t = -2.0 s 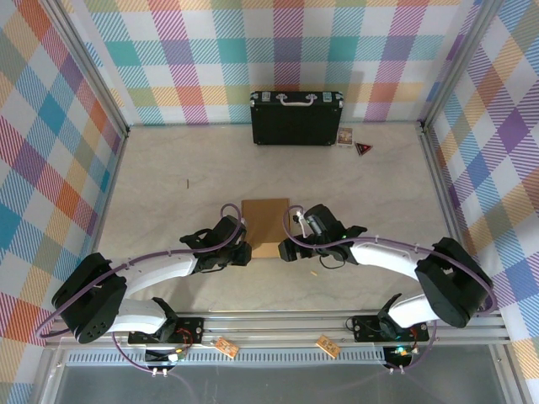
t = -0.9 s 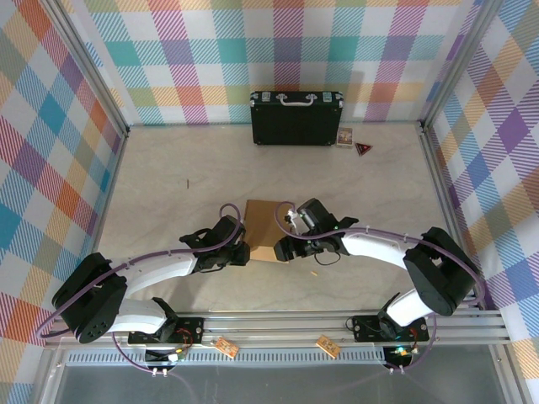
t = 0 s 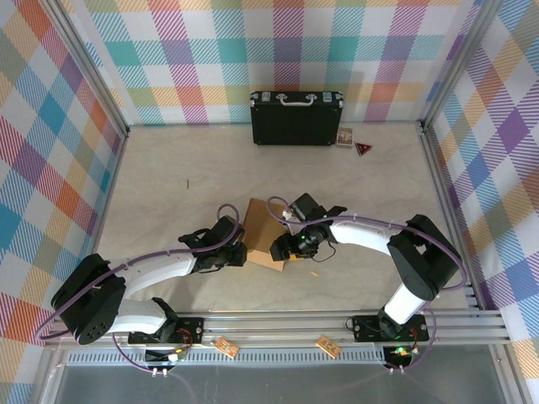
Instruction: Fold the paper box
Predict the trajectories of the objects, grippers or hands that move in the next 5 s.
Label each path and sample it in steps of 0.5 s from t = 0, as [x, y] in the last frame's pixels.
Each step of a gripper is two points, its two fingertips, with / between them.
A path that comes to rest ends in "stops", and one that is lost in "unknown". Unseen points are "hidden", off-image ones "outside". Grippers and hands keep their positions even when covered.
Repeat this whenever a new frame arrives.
brown cardboard box: [268, 232] [263, 231] stops
robot's left gripper: [237, 254]/[243, 254] [236, 256]/[244, 257] [235, 258]/[244, 259] [232, 258]/[242, 259] [231, 259]/[240, 260] [231, 260]/[243, 261] [227, 260]/[243, 261] [233, 218]/[251, 218] [250, 229]/[259, 230] [254, 229]/[263, 230] [254, 229]/[263, 229]
robot's right gripper: [272, 259]/[287, 258] [272, 252]/[288, 252] [272, 255]/[285, 255] [268, 258]/[282, 261] [266, 248]/[279, 255] [268, 244]/[282, 249] [272, 241]/[287, 243] [278, 250]/[294, 245] [272, 245]/[287, 238] [271, 249]/[286, 244] [272, 251]/[286, 248]

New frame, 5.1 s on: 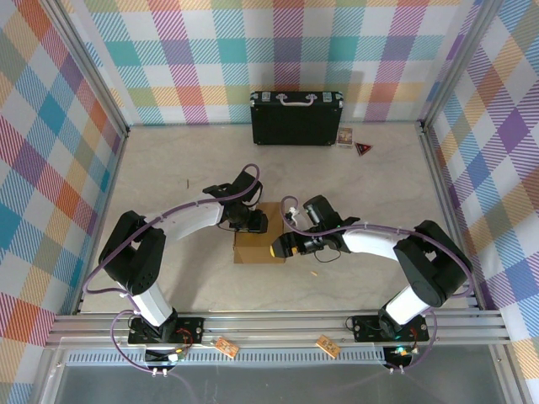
robot's left gripper: [254, 229]/[263, 230] [255, 229]/[264, 229] [255, 229]/[264, 229] [255, 229]/[264, 229] [255, 229]/[264, 229] [250, 234]/[261, 234] [225, 248]/[241, 248] [229, 264]/[244, 262] [235, 263]/[248, 262] stops

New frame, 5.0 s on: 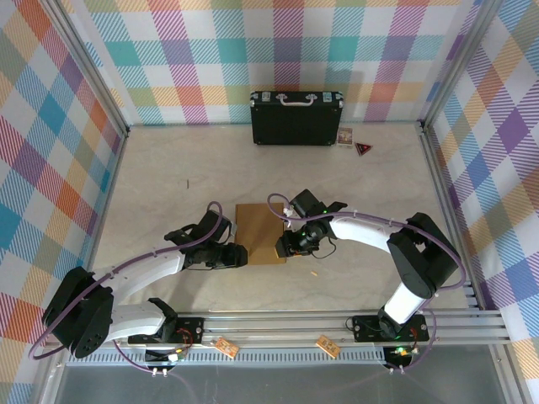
brown cardboard box: [260, 232] [260, 231] [259, 228] [259, 227] [259, 227] [259, 227] [259, 226] [256, 223] stops
robot's left gripper: [234, 261]/[245, 260] [235, 258]/[244, 257] [235, 257]/[244, 256] [235, 256]/[244, 256] [234, 255]/[243, 254] [234, 253]/[243, 253] [234, 252]/[242, 251] [227, 248]/[237, 248] [224, 244]/[234, 243] [222, 242]/[234, 242] [221, 243]/[223, 243]
robot's right gripper: [278, 256]/[287, 255] [278, 255]/[286, 254] [278, 253]/[285, 252] [280, 247]/[293, 244] [262, 206]/[274, 202] [262, 214]/[272, 210] [261, 213]/[271, 210] [259, 212]/[269, 208] [259, 212]/[268, 208] [260, 212]/[269, 209] [261, 213]/[273, 209]

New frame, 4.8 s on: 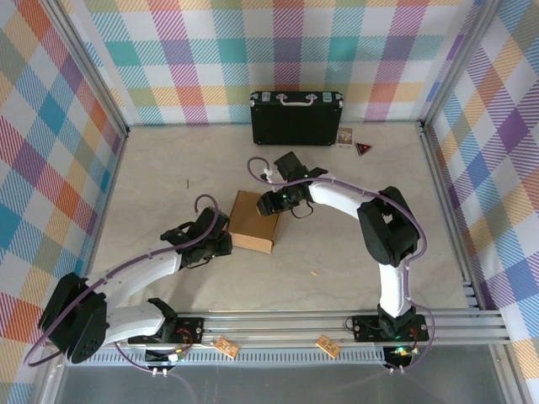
brown cardboard box: [255, 222] [264, 221] [268, 221] [268, 220] [269, 220] [266, 226] [264, 227] stops
robot's left gripper: [218, 243]/[226, 242] [227, 252]/[228, 252] [241, 246]/[242, 246] [240, 239]/[240, 239] [242, 244]/[242, 244] [243, 249]/[243, 249] [231, 254]/[231, 254] [241, 255]/[241, 255] [247, 254]/[247, 254] [250, 254]/[250, 254] [226, 253]/[230, 252]
robot's right gripper: [260, 212]/[270, 209] [268, 208]/[283, 203] [273, 199]/[289, 195] [277, 208]/[291, 204] [284, 206]/[301, 202] [282, 227]/[296, 225] [281, 231]/[294, 230] [279, 232]/[291, 231] [279, 229]/[290, 228] [279, 225]/[290, 225] [282, 229]/[295, 229]

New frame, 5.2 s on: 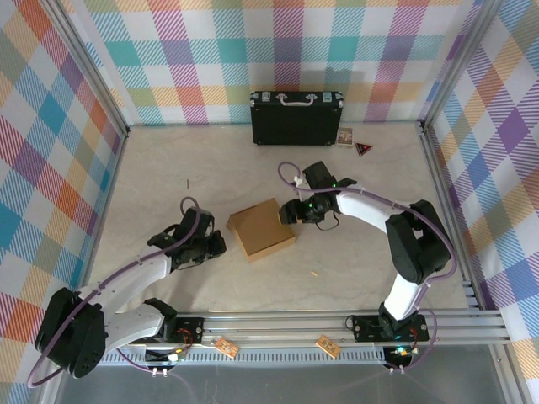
robot's left gripper: [220, 246]/[222, 246] [222, 235]/[222, 235] [224, 229]/[224, 229] [226, 229]/[226, 229] [235, 221]/[235, 221] [232, 224]/[234, 222] [217, 228]/[224, 225] [225, 215]/[235, 210] [230, 225]/[238, 222] [212, 233]/[225, 228] [219, 234]/[231, 230]
robot's right gripper: [282, 221]/[296, 220] [269, 203]/[283, 202] [267, 205]/[280, 204] [264, 208]/[275, 208] [268, 206]/[278, 206] [269, 209]/[282, 208] [276, 202]/[293, 199] [286, 261]/[300, 255] [288, 235]/[299, 232] [289, 226]/[303, 217] [277, 269]/[287, 256]

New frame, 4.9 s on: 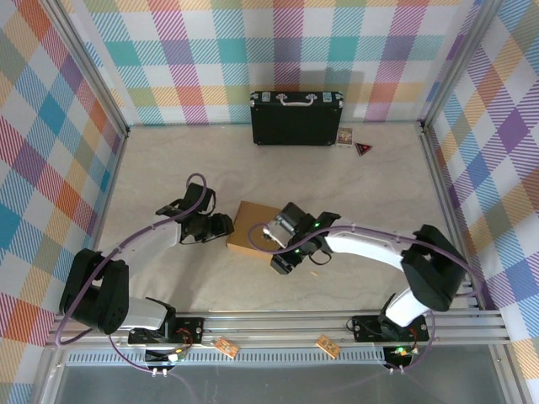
brown cardboard box: [259, 231] [261, 227] [263, 225] [262, 222] [261, 222] [261, 222] [260, 222] [260, 221] stops
robot's left gripper: [218, 233]/[230, 229] [227, 231]/[236, 228] [231, 225]/[239, 223] [232, 224]/[239, 222] [233, 223]/[240, 221] [231, 226]/[239, 224] [226, 226]/[236, 223] [223, 222]/[236, 218] [228, 221]/[240, 218] [228, 219]/[239, 216] [224, 215]/[238, 211]
robot's right gripper: [277, 265]/[288, 252] [276, 264]/[283, 254] [279, 258]/[282, 254] [278, 257]/[282, 251] [277, 255]/[282, 249] [280, 259]/[293, 237] [283, 254]/[288, 227] [277, 251]/[278, 224] [277, 247]/[278, 225] [277, 241]/[278, 225] [275, 238]/[284, 209]

